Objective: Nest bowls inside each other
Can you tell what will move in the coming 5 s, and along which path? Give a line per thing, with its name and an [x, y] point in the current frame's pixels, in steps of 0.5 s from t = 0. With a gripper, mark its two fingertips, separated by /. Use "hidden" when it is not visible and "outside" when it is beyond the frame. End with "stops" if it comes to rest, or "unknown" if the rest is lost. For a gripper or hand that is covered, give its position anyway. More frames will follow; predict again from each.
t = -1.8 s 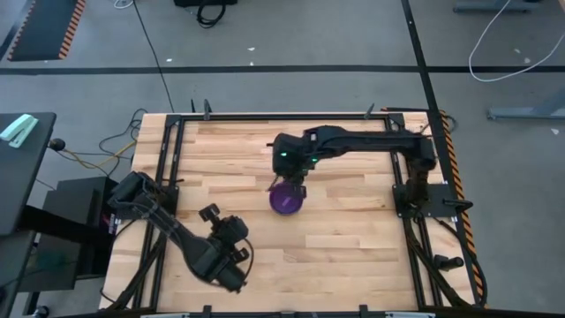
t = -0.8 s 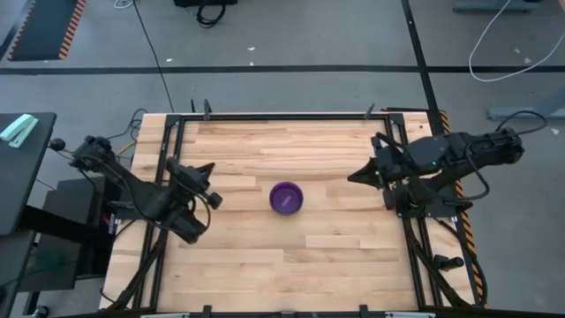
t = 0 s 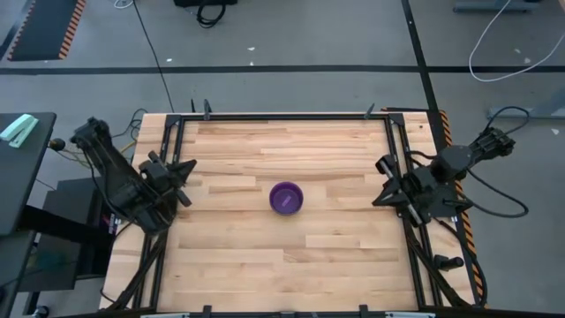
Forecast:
robot's left gripper: [196, 161]/[197, 161] [191, 156]/[191, 157] [186, 149]/[187, 150] [183, 144]/[184, 145] [180, 139]/[180, 140] [162, 125]/[163, 125] [168, 124]/[168, 124] [167, 118]/[167, 118] [162, 132]/[162, 132] [194, 179]/[194, 179] [197, 166]/[197, 167]
robot's right gripper: [374, 205]/[373, 204] [387, 205]/[387, 204] [409, 196]/[409, 195] [410, 195]/[410, 195] [409, 192]/[409, 191] [404, 192]/[404, 191] [401, 194]/[401, 194] [400, 195]/[400, 195] [399, 196]/[398, 196] [410, 202]/[410, 201] [422, 202]/[421, 202]

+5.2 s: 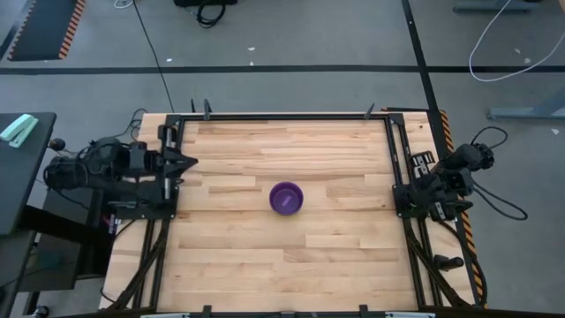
robot's left gripper: [199, 161]/[199, 162] [191, 159]/[191, 160] [196, 163]/[196, 164] [198, 164]/[198, 165] [202, 163]/[202, 165] [210, 168]/[210, 170] [216, 172]/[216, 173] [220, 176]/[220, 176] stops
robot's right gripper: [421, 200]/[421, 200] [410, 204]/[410, 203] [405, 207]/[405, 207] [407, 207]/[407, 206] [405, 209]/[404, 208] [387, 215]/[387, 215] [375, 221]/[374, 220] [370, 225]/[370, 224] stops

